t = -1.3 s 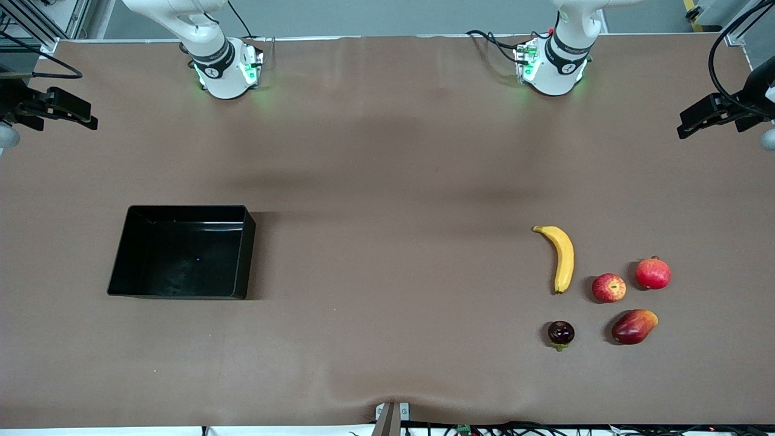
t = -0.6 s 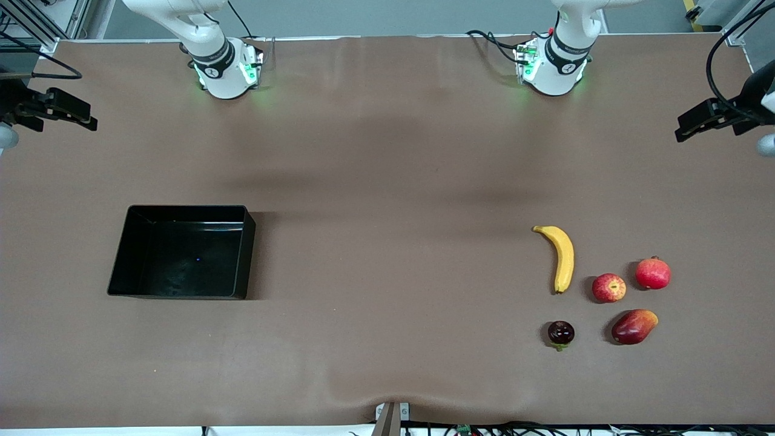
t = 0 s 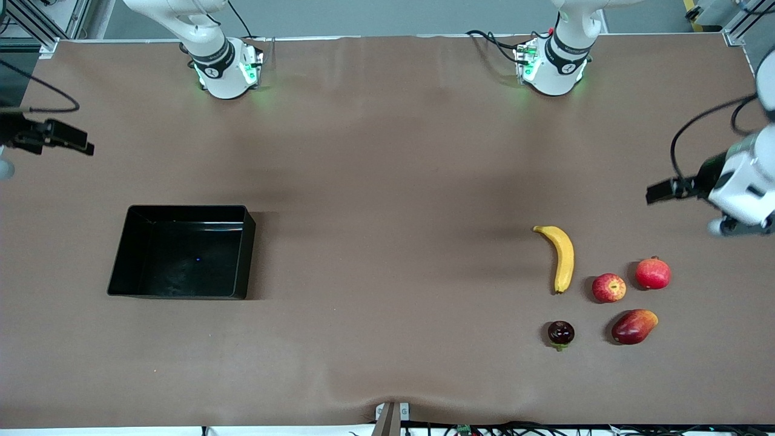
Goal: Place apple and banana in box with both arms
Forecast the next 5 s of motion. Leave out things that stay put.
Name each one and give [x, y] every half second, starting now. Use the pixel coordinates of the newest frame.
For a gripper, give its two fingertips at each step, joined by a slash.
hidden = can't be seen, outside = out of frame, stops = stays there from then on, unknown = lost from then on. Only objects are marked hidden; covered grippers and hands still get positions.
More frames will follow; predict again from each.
black box: [183, 252] [183, 252] [183, 252] [183, 252] [183, 252] [183, 252] [183, 252] [185, 250] [186, 246] [190, 253] [210, 255]
red apple: [609, 288] [609, 288] [609, 288] [609, 287] [610, 283] [610, 279] [610, 267] [599, 245] [568, 229] [534, 219] [519, 215]
robot's left gripper: [650, 200]/[696, 194] [624, 259]/[661, 246] [608, 285]/[637, 267] [600, 299]/[627, 281] [603, 299]/[626, 284] [603, 298]/[624, 283] [604, 282]/[629, 267] [596, 257]/[625, 243] [563, 244]/[590, 229] [525, 233]/[553, 217] [509, 229]/[536, 212]
robot's right gripper: [43, 150]/[91, 151] [49, 198]/[93, 197] [71, 241]/[110, 235] [93, 255]/[128, 249] [99, 255]/[132, 250] [108, 254]/[138, 250] [121, 252]/[132, 251] [124, 256]/[128, 255] [126, 256]/[128, 256] [128, 260]/[130, 260] [144, 258]/[146, 258]

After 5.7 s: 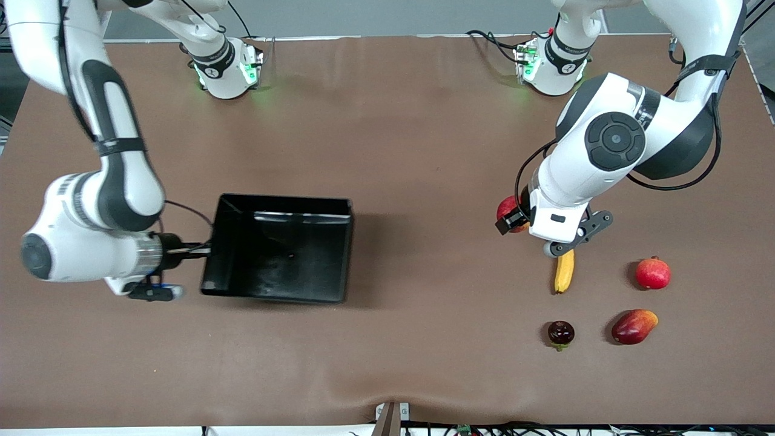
black box: [279, 248] [322, 245] [365, 242] [391, 240] [395, 241] [403, 240] stops
red apple: [513, 213] [507, 209] [501, 205] [495, 203] [490, 205] [458, 214] [438, 225] [431, 231] hidden [430, 231] [430, 231]
robot's left gripper: [506, 228]/[533, 211] [504, 225]/[531, 207] [501, 223]/[526, 204] [486, 217]/[510, 196] [485, 221]/[507, 199] [454, 230]/[472, 207] [434, 240]/[453, 219] [425, 245]/[443, 227] [424, 243]/[443, 227] [422, 247]/[447, 227] [455, 260]/[481, 234]
robot's right gripper: [215, 249]/[217, 249] [264, 244]/[266, 244] [306, 239]/[308, 239] [335, 240]/[337, 240] [334, 241]/[336, 241] [343, 242]/[345, 242] [330, 251]/[354, 250] [284, 255]/[320, 253] [177, 217]/[217, 217] [97, 174]/[141, 176] [29, 157]/[77, 159]

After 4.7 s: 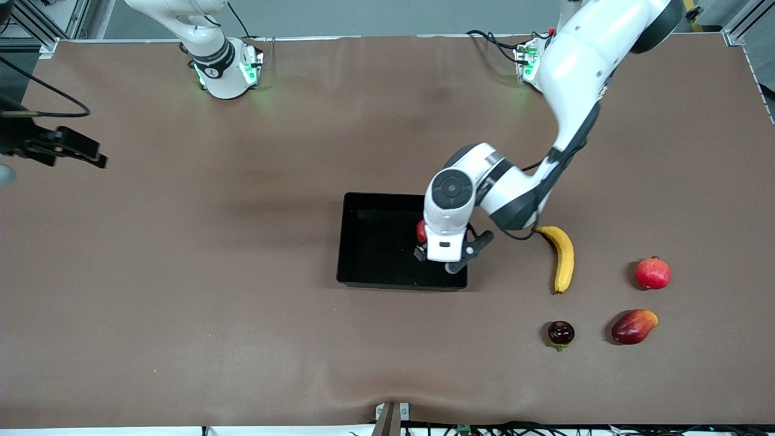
yellow banana: [561, 256] [561, 256] [561, 256] [561, 256] [561, 257] [540, 248] [514, 240] [440, 236] [398, 233] [388, 231] [385, 234]
robot's left gripper: [427, 254]/[452, 232] [500, 268]/[528, 242] [560, 268]/[590, 248] [559, 260]/[589, 252] [560, 253]/[575, 250] [557, 253]/[571, 250] [511, 235]/[526, 230] [431, 234]/[444, 226] [393, 231]/[405, 224] [384, 226]/[396, 220] [379, 232]/[391, 226]
robot's right gripper: [58, 162]/[105, 164] [17, 153]/[68, 154] [27, 142]/[77, 143] [34, 138]/[83, 137] [38, 135]/[84, 135] [32, 136]/[78, 137] [31, 150]/[79, 151] [30, 160]/[78, 161] stops

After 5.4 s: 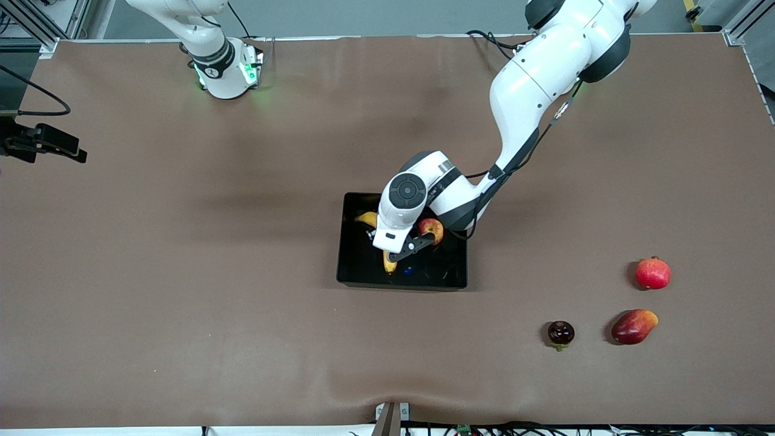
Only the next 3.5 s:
robot's left gripper: [380, 237]/[396, 229] [406, 253]/[437, 237] [477, 251]/[513, 232] [586, 230]/[632, 214] [648, 209]/[700, 196] [681, 191]/[736, 182] [669, 160]/[723, 151] [671, 139]/[728, 133]

